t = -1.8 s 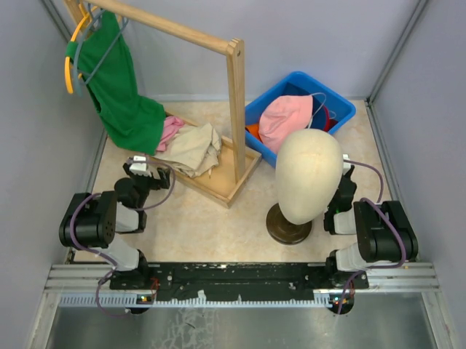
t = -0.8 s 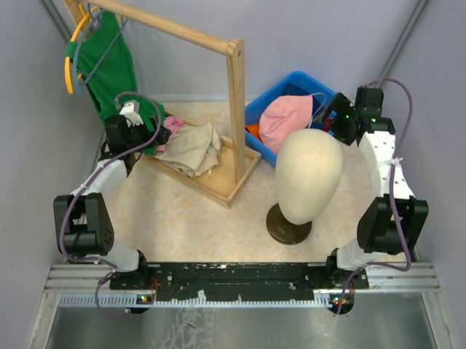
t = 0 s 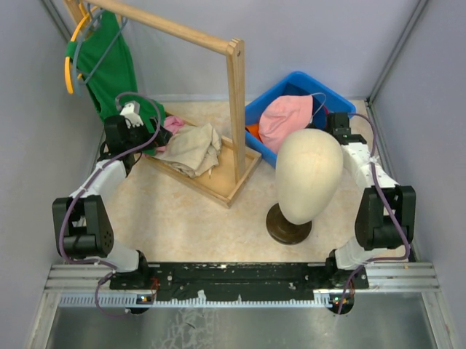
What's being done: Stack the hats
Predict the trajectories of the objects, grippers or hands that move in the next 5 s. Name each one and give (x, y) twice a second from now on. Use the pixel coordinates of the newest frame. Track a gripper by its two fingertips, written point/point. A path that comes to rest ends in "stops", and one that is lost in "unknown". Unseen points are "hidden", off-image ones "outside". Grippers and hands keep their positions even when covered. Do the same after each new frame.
blue bucket hat: (306, 109) (325, 113) (356, 119) stops
pink bucket hat: (285, 121) (303, 121) (333, 121) stops
blue plastic bin: (297, 122) (313, 123) (341, 125) stops
wooden clothes rack: (178, 102) (178, 102) (178, 102) (178, 102) (178, 102) (174, 80) (169, 69) stops
robot's left gripper: (153, 137)/(171, 133) (154, 138)/(172, 134) (158, 141)/(175, 137) (178, 172)/(187, 170) (202, 202)/(206, 200) (225, 151)/(227, 149) (208, 143)/(211, 141) (198, 153)/(210, 148) (220, 188)/(231, 185) (238, 211)/(249, 204) (245, 211)/(256, 203)
robot's right gripper: (286, 149)/(299, 166) (304, 161)/(306, 163) (353, 157)/(359, 162) (354, 142)/(369, 155) (349, 144)/(364, 159) (347, 146)/(363, 160) (350, 146)/(367, 161) (335, 172)/(353, 185) (317, 201)/(329, 216) (310, 211)/(319, 228) (305, 214)/(312, 232)

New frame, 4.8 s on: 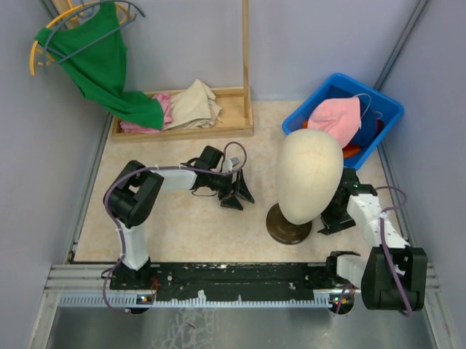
mannequin head on stand: (305, 185) (291, 178) (271, 161) (246, 145) stops
robot's left gripper: (244, 209)/(254, 202) (246, 211)/(257, 203) (242, 208)/(252, 200) (231, 204)/(239, 195) (223, 199)/(233, 190) (209, 177)/(222, 171) (209, 142)/(220, 142) (208, 142)/(218, 143) (211, 147)/(220, 148) stops
robot's right gripper: (312, 212)/(319, 230) (294, 210)/(300, 227) (278, 195)/(285, 211) (258, 179)/(266, 193) (269, 179)/(280, 192) (301, 156)/(316, 169) (334, 136)/(347, 146) (338, 134)/(350, 144) (361, 131)/(372, 141) (359, 131)/(367, 138) (357, 136)/(359, 138)

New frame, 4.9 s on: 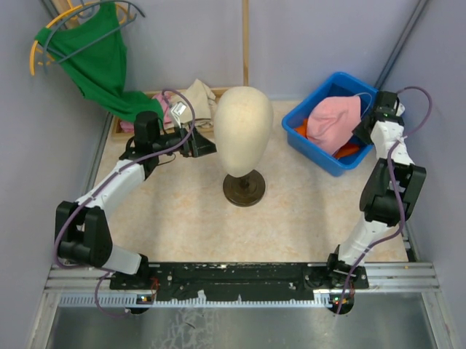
blue bucket hat: (358, 119) (359, 116) (372, 95) (332, 82) (286, 69) (237, 59) (226, 62) (216, 65) (218, 77) (231, 97) (244, 117)
pink bucket hat: (333, 123) (333, 121) (347, 79) (347, 95) (351, 109) stops
robot's left gripper: (210, 147)/(219, 148) (211, 150)/(220, 149) (208, 141)/(218, 139) (205, 141)/(215, 139) (203, 133)/(212, 131) (201, 134)/(210, 132) (201, 137)/(210, 134) (202, 138)/(210, 135) (203, 139)/(211, 135) (204, 136)/(211, 132) (206, 129)/(211, 124)
robot's right gripper: (357, 135)/(361, 139) (357, 128)/(357, 128) (396, 59)/(396, 59) (379, 66)/(379, 66) (306, 28)/(306, 28) (237, 19)/(237, 19) (221, 16)/(221, 16) (222, 8)/(222, 8) (240, 42)/(240, 42) (279, 89)/(279, 89) (283, 114)/(283, 114)

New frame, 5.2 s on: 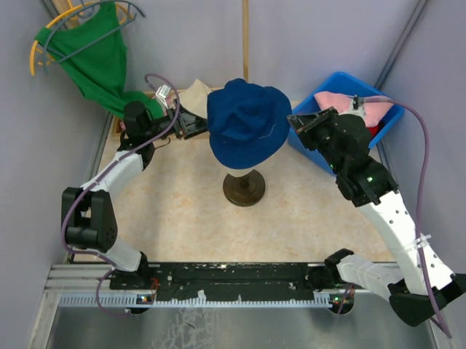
robot's left gripper: (207, 128)/(211, 123) (208, 125)/(211, 120) (208, 126)/(210, 120) (212, 121)/(211, 116) (217, 119)/(215, 117) (219, 121)/(211, 114) (221, 117)/(215, 112) (220, 121)/(220, 121) (221, 130)/(221, 130) (223, 134)/(220, 131) (219, 133)/(215, 129)
robot's right gripper: (290, 116)/(290, 116) (283, 118)/(283, 118) (278, 123)/(278, 123) (278, 123)/(278, 123) (278, 123)/(278, 123) (277, 123)/(277, 123) (276, 124)/(276, 124) (277, 124)/(277, 124) (283, 129)/(283, 129) (283, 129)/(283, 129) (298, 132)/(301, 139)

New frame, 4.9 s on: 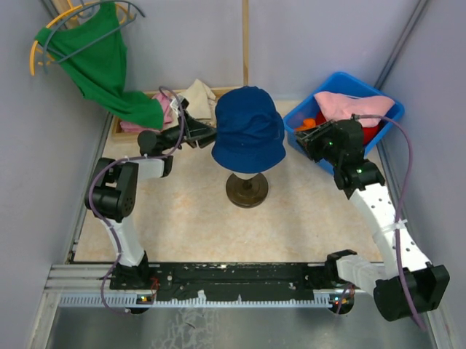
pink bucket hat: (354, 110) (354, 110) (354, 110) (354, 109) (351, 108) (340, 112) (337, 118) (335, 122) (334, 112) (322, 46) (292, 44)
robot's left gripper: (221, 134)/(217, 129) (205, 132)/(204, 128) (204, 141)/(204, 137) (203, 145)/(203, 141) (203, 145)/(202, 141) (203, 145)/(202, 141) (203, 145)/(202, 141) (204, 147)/(203, 143) (204, 146)/(203, 141) (200, 134)/(200, 131) (197, 137)/(198, 133)
robot's right gripper: (296, 132)/(298, 138) (332, 126)/(345, 139) (345, 121)/(359, 131) (343, 119)/(356, 128) (355, 118)/(355, 118) (367, 86)/(367, 86) (333, 107)/(339, 112) (331, 103)/(341, 112) (336, 104)/(336, 104) (347, 14)/(347, 14) outside

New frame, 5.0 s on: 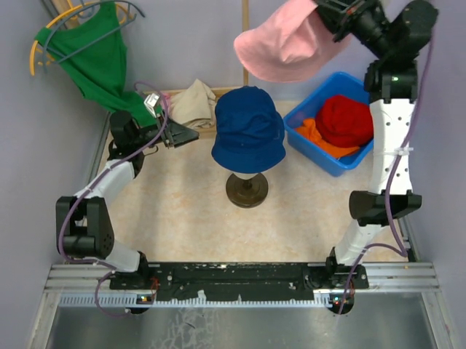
pink bucket hat: (291, 44) (252, 51) (246, 50) (247, 53) (247, 57) (248, 61) (253, 68) (253, 78) (253, 88) (245, 103) (242, 109)
robot's left gripper: (197, 136)/(198, 133) (197, 142)/(197, 139) (185, 85)/(180, 83) (200, 65)/(184, 55) (215, 70)/(193, 55) (214, 66)/(200, 58) (218, 65)/(218, 65) (228, 63)/(228, 63) (231, 85)/(231, 85) (209, 93)/(209, 93) (206, 110)/(206, 110)
robot's right gripper: outside (267, 12)/(267, 12) (268, 2)/(268, 2) (270, 1)/(270, 1) (270, 3)/(270, 3) (263, 17)/(263, 17) (284, 21)/(284, 21) (302, 19)/(302, 19) (293, 48)/(293, 48) (267, 70)/(267, 70) (302, 72)/(303, 84)

